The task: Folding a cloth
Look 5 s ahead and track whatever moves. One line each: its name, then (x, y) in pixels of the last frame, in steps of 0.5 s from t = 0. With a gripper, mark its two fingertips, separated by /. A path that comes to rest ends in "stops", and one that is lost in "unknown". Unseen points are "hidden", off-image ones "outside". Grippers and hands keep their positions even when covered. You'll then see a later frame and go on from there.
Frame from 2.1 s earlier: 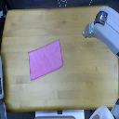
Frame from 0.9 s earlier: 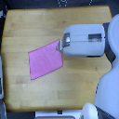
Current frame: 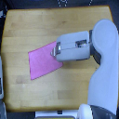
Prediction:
pink cloth: (46, 59) (46, 59) (47, 59) (47, 59) (47, 60) (49, 60) (48, 61) (42, 63) (38, 63) (36, 61) (32, 57)
robot gripper: (54, 57)/(64, 56) (55, 57)/(64, 56) (56, 57)/(65, 56) (57, 57)/(64, 56) (59, 57)/(62, 57) (60, 58)/(62, 58) (57, 59)/(58, 59) (46, 61)/(48, 61) (38, 61)/(39, 61) (33, 60)/(34, 60) (29, 55)/(30, 55)

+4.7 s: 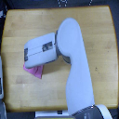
pink cloth: (35, 60) (31, 54) (28, 53) (27, 52) (26, 53) stops
robot gripper: (31, 60)/(32, 60) (28, 52)/(29, 52) (22, 50)/(23, 50) (18, 52)/(19, 52) (16, 51)/(19, 51) (15, 49)/(21, 50) (16, 45)/(25, 46) (18, 33)/(28, 34) (25, 24)/(37, 25) (39, 22)/(51, 23) (57, 30)/(70, 31)

